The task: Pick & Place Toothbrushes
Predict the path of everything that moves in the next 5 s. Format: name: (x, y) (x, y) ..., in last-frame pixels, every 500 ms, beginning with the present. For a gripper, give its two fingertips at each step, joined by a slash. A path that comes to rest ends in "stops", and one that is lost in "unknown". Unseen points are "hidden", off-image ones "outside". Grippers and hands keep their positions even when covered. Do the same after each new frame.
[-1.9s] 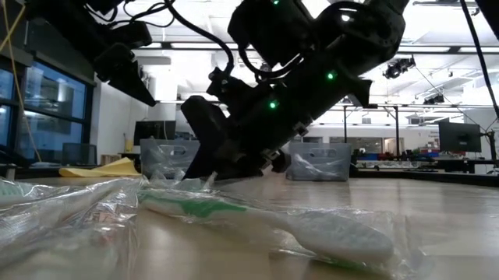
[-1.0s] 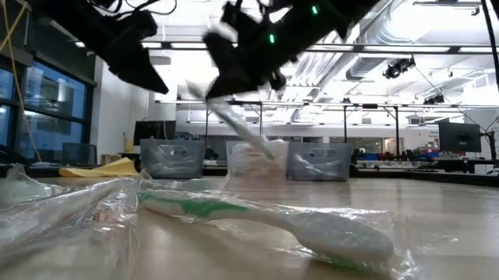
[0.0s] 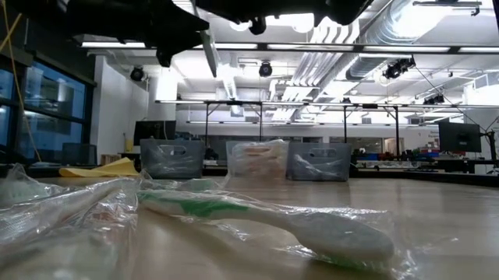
wrapped green and white toothbrush: (204, 33) (203, 39) (188, 77) (172, 117) (165, 157) (168, 162) stops
wrapped green and white toothbrush: (25, 190) (25, 190) (25, 190) (25, 190) (25, 190) (25, 190) (25, 190) (25, 190) (25, 190) (19, 190) (48, 187)
wrapped green and white toothbrush: (165, 187) (165, 187) (165, 187) (165, 187) (165, 187) (165, 187) (165, 187) (165, 187) (165, 187) (165, 187) (214, 184)
wrapped green and white toothbrush: (267, 222) (267, 222) (267, 222) (267, 222) (267, 222) (267, 222) (267, 222) (267, 222) (267, 222) (267, 222) (353, 206)
wrapped orange and white toothbrush: (58, 212) (58, 212) (58, 212) (58, 212) (58, 212) (58, 212) (58, 212) (58, 212) (58, 212) (58, 212) (189, 213)
wrapped orange and white toothbrush: (74, 243) (74, 243) (74, 243) (74, 243) (74, 243) (74, 243) (74, 243) (74, 243) (74, 243) (74, 243) (305, 235)
robot's left gripper: (209, 38)/(208, 26) (208, 41)/(208, 39) (193, 83)/(193, 83) (172, 119)/(173, 119) (169, 148)/(171, 147) (168, 136)/(173, 134) (168, 87)/(171, 84) (142, 99)/(133, 95) (128, 137)/(104, 138) (128, 182)/(90, 190) (80, 190)/(76, 190)
robot's right gripper: (197, 0)/(197, 0) (199, 7)/(199, 7) (229, 24)/(239, 29) (247, 42)/(259, 47) (248, 45)/(260, 49) (250, 49)/(262, 53) (259, 60)/(271, 66) stops

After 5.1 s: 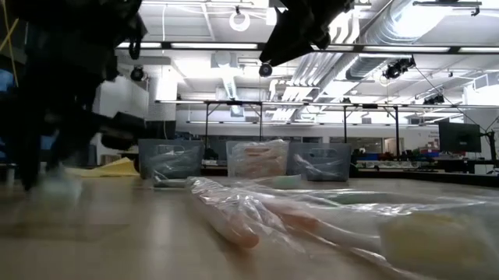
wrapped green and white toothbrush: (56, 187) (160, 114) (168, 108) (168, 130) (170, 151) stops
wrapped green and white toothbrush: (226, 183) (228, 183) (228, 183) (228, 183) (228, 183) (228, 183) (228, 183) (228, 183) (228, 182) (227, 180) (228, 165)
robot's left gripper: (51, 185)/(45, 185) (135, 114)/(133, 114) (159, 108)/(160, 108) (162, 129)/(163, 129) (165, 152)/(166, 152) (160, 152)/(169, 153) (172, 120)/(179, 121) (165, 111)/(170, 111) stops
robot's right gripper: (262, 60)/(272, 64) (265, 61)/(275, 64) (266, 61)/(277, 63) (265, 59)/(276, 62) (265, 60)/(276, 61) (265, 60)/(276, 61) (270, 80)/(279, 83) (282, 118)/(285, 121) (285, 183)/(293, 181) (280, 186)/(282, 185) (274, 161)/(274, 161)

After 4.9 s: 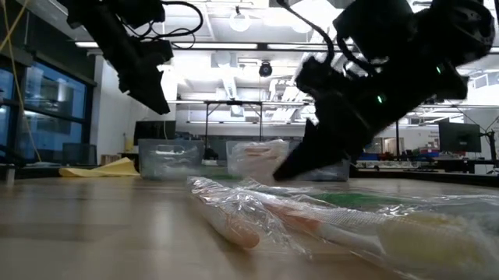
wrapped green and white toothbrush: (226, 177) (230, 125) (218, 111) (218, 114) (217, 111) (204, 111) (174, 118) (163, 130) (164, 142) (165, 149) (166, 152)
robot's left gripper: (163, 112)/(167, 111) (185, 102)/(182, 99) (190, 110)/(183, 114) (193, 109)/(187, 114) (186, 115)/(181, 118) (178, 120)/(177, 120) (166, 120)/(166, 121) (148, 134)/(149, 134) (156, 144)/(157, 144) (156, 138)/(165, 136) (180, 138)/(180, 138)
robot's right gripper: (277, 177)/(278, 176) (268, 122)/(268, 122) (251, 106)/(251, 106) (254, 111)/(255, 111) (252, 107)/(252, 107) (251, 104)/(255, 107) (265, 61)/(276, 73) (269, 62)/(280, 73) stops

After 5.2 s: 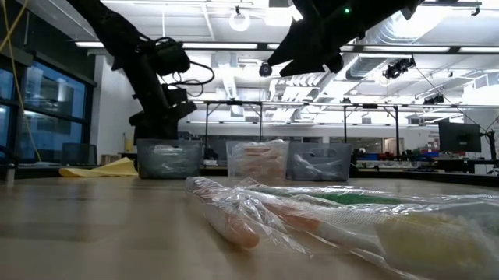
wrapped green and white toothbrush: (370, 202) (370, 202) (370, 202) (370, 202) (370, 202) (370, 202) (329, 178) (278, 138) (258, 125) (247, 120) (244, 120)
wrapped orange and white toothbrush: (222, 213) (222, 213) (222, 213) (222, 213) (222, 213) (222, 213) (209, 214) stops
wrapped orange and white toothbrush: (363, 233) (363, 233) (363, 233) (363, 233) (363, 233) (363, 233) (379, 240) stops
robot's left gripper: (176, 145)/(176, 145) (176, 142)/(176, 142) (175, 102)/(175, 102) (162, 91)/(162, 91) (159, 87)/(159, 87) (159, 86)/(159, 86) (159, 87)/(159, 87) (175, 94)/(175, 93) (208, 104)/(207, 103) (208, 106)/(207, 106) (207, 107)/(207, 107)
robot's right gripper: (269, 64)/(280, 74) (270, 65)/(281, 75) (275, 70)/(286, 81) (311, 88)/(313, 104) (332, 150)/(329, 156) (351, 209)/(345, 201) (316, 175)/(316, 175) (275, 137)/(275, 137) (254, 129)/(254, 129) (241, 116)/(241, 116) (240, 115)/(241, 115)

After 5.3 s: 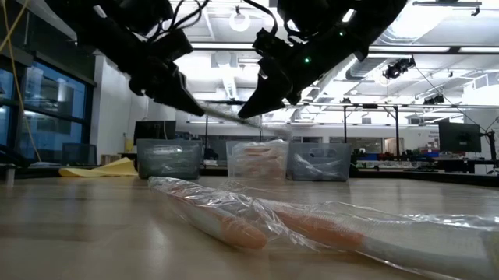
wrapped green and white toothbrush: (242, 121) (218, 109) (168, 124) (162, 138) (166, 149) stops
wrapped orange and white toothbrush: (382, 243) (382, 243) (382, 243) (382, 243) (382, 243) (382, 243) (382, 243) (382, 243) (382, 243) (382, 243) (391, 237)
robot's left gripper: (203, 111)/(203, 112) (188, 102)/(189, 103) (149, 116)/(150, 116) (150, 130)/(151, 130) (151, 135)/(159, 137) (153, 129)/(161, 130) (165, 110)/(167, 110) (175, 89)/(173, 89) (175, 124)/(142, 126) (188, 148)/(144, 155) (174, 179)/(129, 189)
robot's right gripper: (240, 115)/(242, 115) (250, 76)/(258, 81) (258, 76)/(267, 78) (258, 76)/(268, 79) (259, 77)/(268, 79) (259, 77)/(268, 80) (277, 88)/(279, 100) (292, 99)/(293, 110) (315, 99)/(315, 108) (319, 86)/(319, 95) (319, 88)/(320, 96)

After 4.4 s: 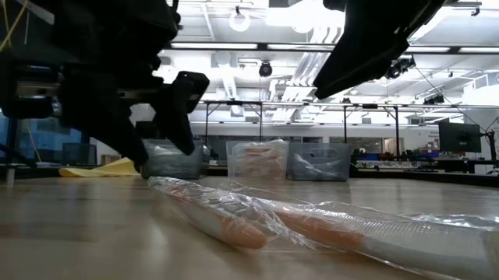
wrapped orange and white toothbrush: (207, 214) (207, 214) (232, 200) (223, 178) (234, 157) (246, 136) (250, 128) (251, 130) (262, 115) (262, 115) (261, 136)
wrapped orange and white toothbrush: (382, 243) (382, 243) (429, 213) (413, 194) stops
robot's left gripper: (185, 146)/(142, 152) (176, 175)/(129, 184) (150, 186)/(145, 187) (158, 158)/(158, 158) (199, 118)/(198, 118) (207, 117)/(207, 117) (207, 117)/(207, 117) (207, 117)/(206, 117) (182, 95)/(177, 101) (163, 90)/(160, 94) (157, 99)/(154, 104)
robot's right gripper: (318, 85)/(319, 95) (320, 88)/(320, 97) (318, 89)/(319, 97) (305, 86)/(309, 94) (263, 85)/(268, 88) (268, 118)/(272, 117) (266, 130)/(268, 128) (267, 130)/(267, 130) (275, 119)/(276, 119) (270, 116)/(270, 116) (260, 147)/(261, 147)

